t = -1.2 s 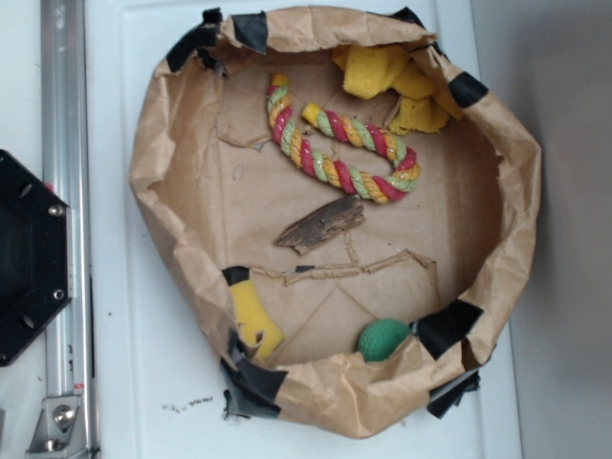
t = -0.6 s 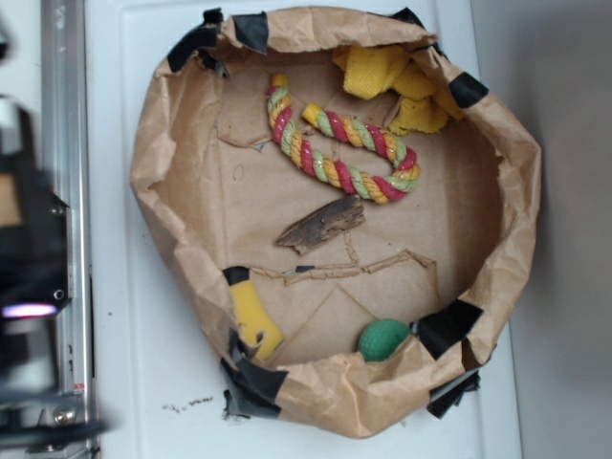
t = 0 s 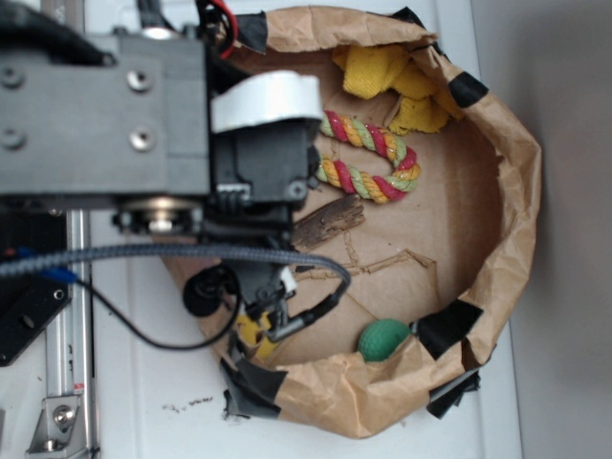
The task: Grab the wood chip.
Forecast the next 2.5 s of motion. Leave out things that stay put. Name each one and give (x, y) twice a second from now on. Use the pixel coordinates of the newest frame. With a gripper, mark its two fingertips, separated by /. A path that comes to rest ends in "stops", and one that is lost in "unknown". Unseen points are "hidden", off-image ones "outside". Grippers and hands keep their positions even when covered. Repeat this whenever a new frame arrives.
robot's right gripper: (219, 138)/(267, 230) (291, 136)/(335, 205) (317, 158)/(354, 221) (321, 178)/(345, 220) (316, 144)/(324, 193) (342, 118)/(343, 176)

